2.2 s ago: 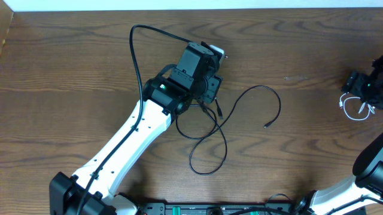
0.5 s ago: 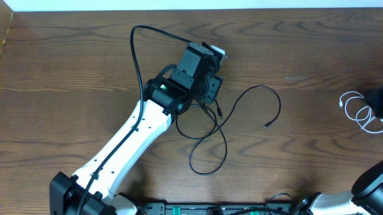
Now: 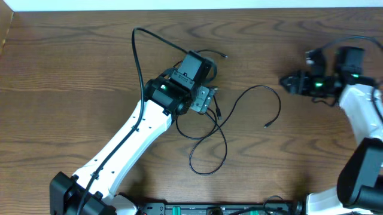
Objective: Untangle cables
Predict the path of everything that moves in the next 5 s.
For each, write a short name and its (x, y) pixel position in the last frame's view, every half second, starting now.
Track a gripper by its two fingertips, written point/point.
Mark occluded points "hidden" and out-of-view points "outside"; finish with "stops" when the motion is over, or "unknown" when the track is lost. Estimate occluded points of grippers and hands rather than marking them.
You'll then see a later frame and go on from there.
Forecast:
long black cable: (221, 127) (222, 127) (223, 126) (223, 126) (223, 125) (223, 126) (241, 107) (284, 81) (342, 94) (347, 110) (345, 109)
black USB cable: (198, 82) (226, 82) (225, 80) (224, 78) (224, 77) stops
robot's left gripper: (180, 84)/(204, 96) (241, 56)/(262, 67) (176, 84)/(200, 86) (138, 93)/(162, 87) stops
robot's right gripper: (277, 82)/(292, 85) (261, 94)/(283, 91) (263, 90)/(286, 88) (223, 94)/(244, 89) (208, 116)/(224, 111) (215, 117)/(218, 117) (225, 96)/(225, 96) (324, 36)/(324, 36) outside outside outside

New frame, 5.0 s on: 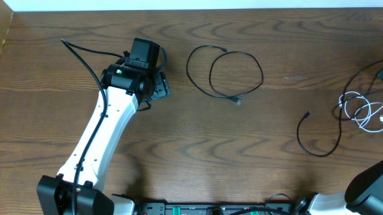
long black cable: (346, 109) (339, 107) (339, 107) (339, 107) (339, 107) (339, 107) (340, 106) (346, 92) (342, 88) (338, 85) (338, 84)
robot's right gripper: outside (367, 83)/outside (327, 92)/(350, 106) (295, 109)/(314, 114) (296, 124)/(309, 129) (299, 128)/(306, 131) (304, 127)/(304, 127) (352, 67)/(352, 67) outside (279, 61)/(293, 62) (212, 90)/(228, 77)

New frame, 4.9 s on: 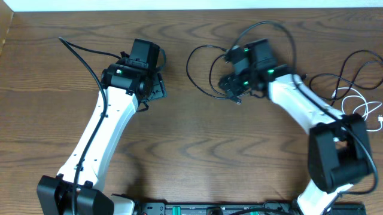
black USB cable: (224, 74) (224, 74) (226, 73) (232, 74) (260, 81) (288, 88) (306, 96) (297, 94) (294, 93) (296, 94) (313, 87)
robot's right gripper: (217, 87)/(233, 75) (201, 99)/(214, 82) (201, 96)/(215, 84) (213, 94)/(213, 94) (227, 90)/(227, 90) (368, 47)/(368, 47) (382, 63)/outside (283, 73)/(304, 73) (258, 88)/(272, 84) (264, 97)/(268, 95) (300, 80)/(300, 80)

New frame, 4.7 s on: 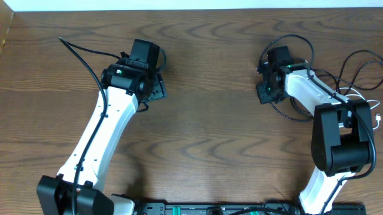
black USB cable: (296, 94) (322, 83) (328, 97) (327, 101) (323, 101) (320, 100) stops
robot's left gripper: (131, 95)/(156, 89) (131, 95)/(156, 89) (131, 95)/(156, 89) (131, 95)/(156, 89) (132, 91)/(158, 85) (126, 117)/(156, 114) (118, 131)/(150, 123) (114, 135)/(146, 127) stops
robot's right gripper: (266, 96)/(266, 96) (351, 69)/(351, 69) (361, 87)/(382, 97) (377, 89)/outside (321, 84)/(345, 92) (292, 107)/(321, 110) (302, 119)/(337, 121) (303, 129)/(340, 130) (299, 140)/(335, 142) (305, 133)/(347, 131) (308, 128)/(352, 125)

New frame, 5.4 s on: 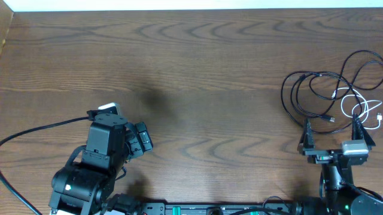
robot's left gripper: (114, 136)/(146, 128) (114, 136)/(146, 128) (114, 136)/(146, 128) (114, 136)/(146, 128) (114, 136)/(146, 128) (112, 136)/(145, 127) (98, 140)/(129, 130) (100, 131)/(132, 126) (111, 123)/(142, 123) (117, 119)/(147, 122) (117, 120)/(148, 123)
robot's right gripper: (307, 118)/(351, 115) (303, 113)/(345, 111) (296, 116)/(334, 115) (292, 121)/(328, 119) stops

